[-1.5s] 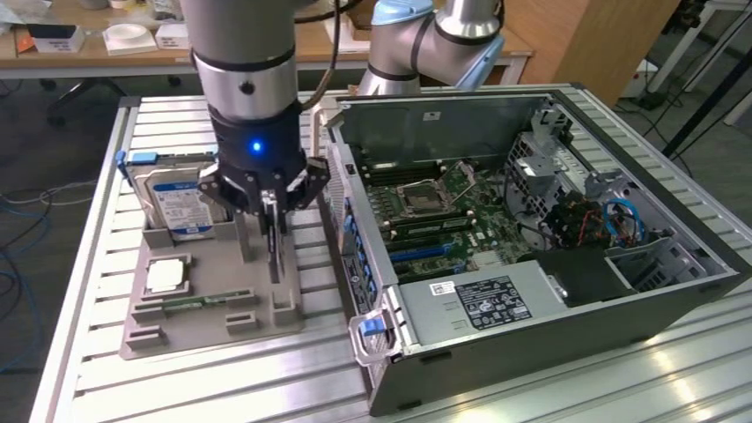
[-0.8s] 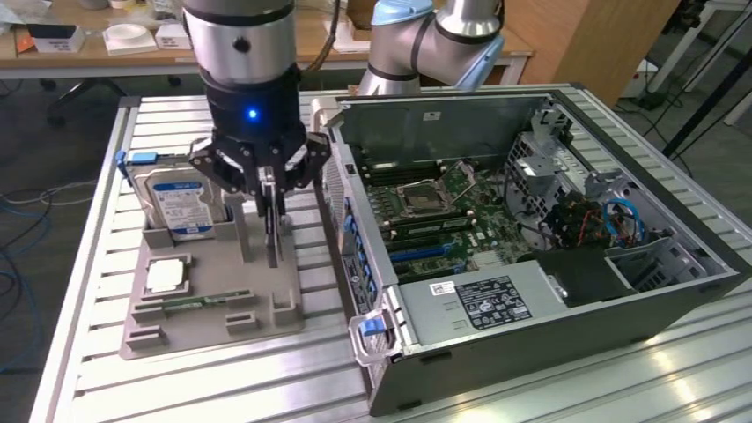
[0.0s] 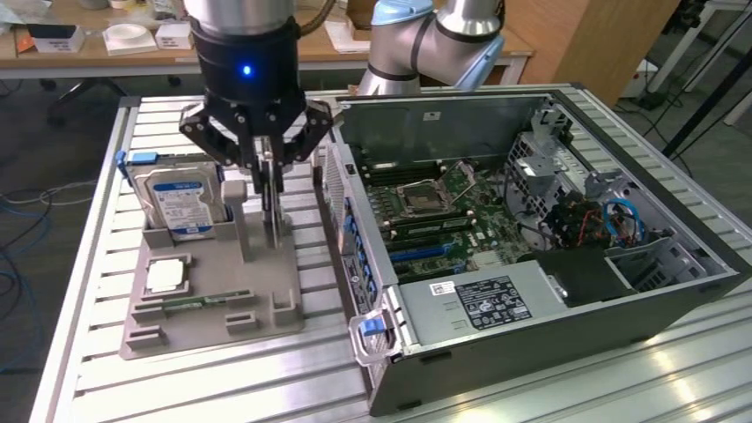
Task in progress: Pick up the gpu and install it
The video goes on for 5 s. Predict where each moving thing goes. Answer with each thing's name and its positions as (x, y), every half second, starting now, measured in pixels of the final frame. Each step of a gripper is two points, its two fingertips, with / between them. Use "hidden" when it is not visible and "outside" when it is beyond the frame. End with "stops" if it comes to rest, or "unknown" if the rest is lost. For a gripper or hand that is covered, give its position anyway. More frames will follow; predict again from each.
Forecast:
graphics card: (270, 194) (273, 182) (275, 170) (277, 158) (280, 146) (303, 145) (326, 144) (349, 144) (370, 142) (392, 141) (412, 140)
gripper: (277, 190)/(262, 191) (276, 174)/(259, 175) (274, 157)/(257, 158) (273, 145)/(255, 146) (285, 144)/(267, 145) (308, 142)/(291, 143) (330, 141)/(314, 142) (352, 139)/(336, 140) (372, 138)/(357, 139) (393, 137)/(378, 138) (413, 136)/(398, 136)

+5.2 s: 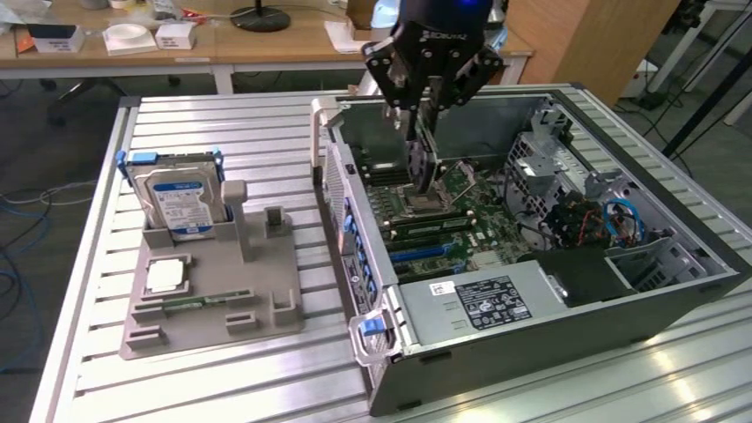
graphics card: (419, 140) (431, 139) (442, 138) (453, 137) (464, 137) stops
gripper: (420, 135)/(406, 136) (439, 134)/(425, 135) (457, 133)/(444, 133) (475, 132)/(462, 132) stops

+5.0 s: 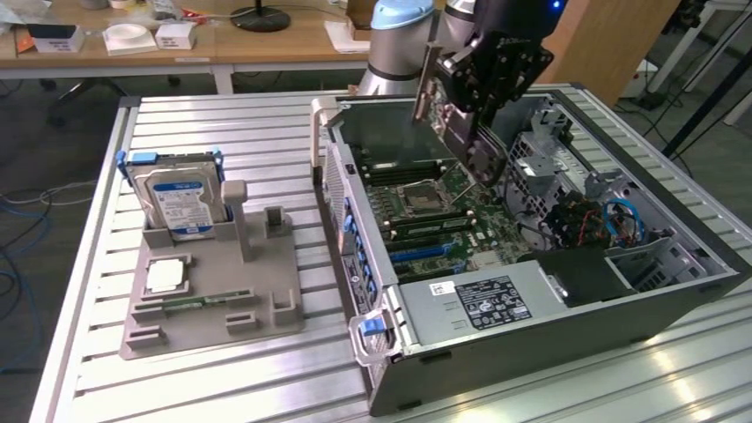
graphics card: (463, 135) (461, 135) (458, 135) (456, 135) (454, 136) (452, 136) (450, 138) (448, 140) stops
gripper: (476, 132)/(464, 135) (475, 132)/(464, 136) (474, 132)/(464, 137) (472, 133)/(464, 138) (471, 133)/(463, 139) (470, 134)/(463, 140) (469, 134)/(463, 141) (467, 135)/(463, 142) (466, 136)/(463, 144) stops

